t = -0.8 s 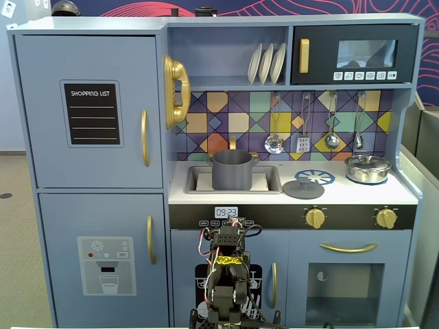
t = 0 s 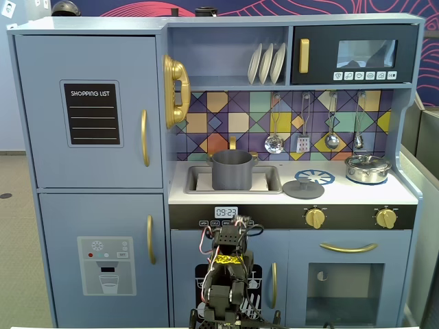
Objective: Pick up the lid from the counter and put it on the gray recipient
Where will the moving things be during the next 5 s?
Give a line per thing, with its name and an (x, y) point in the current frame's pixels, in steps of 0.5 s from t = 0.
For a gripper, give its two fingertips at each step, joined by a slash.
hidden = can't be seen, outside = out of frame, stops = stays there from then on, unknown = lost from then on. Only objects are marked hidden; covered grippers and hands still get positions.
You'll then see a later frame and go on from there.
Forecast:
gray lid: (303, 188) (303, 188) (303, 188) (303, 188) (303, 188) (304, 188) (309, 189) (310, 181) (285, 157) (250, 145) (235, 151)
black robot gripper: (237, 239)/(242, 240) (255, 212)/(266, 211) (272, 184)/(290, 182) (285, 182)/(303, 180) (295, 185)/(313, 184) (301, 183)/(317, 182) (305, 183)/(317, 183) (305, 176)/(313, 176) (280, 152)/(289, 152) (245, 140)/(254, 140) (230, 145)/(239, 145)

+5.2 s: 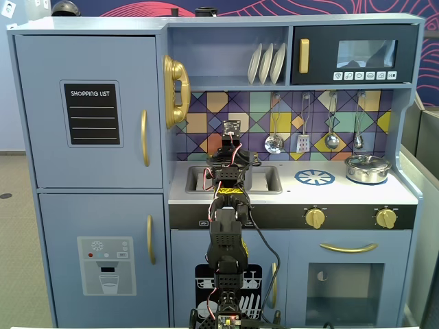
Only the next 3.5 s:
black robot gripper: (229, 149)/(237, 149) (228, 150)/(237, 150) (227, 151)/(236, 151) (227, 151)/(241, 150) (226, 147)/(239, 146) (226, 174)/(238, 173) (228, 202)/(237, 201) (231, 230)/(237, 230)

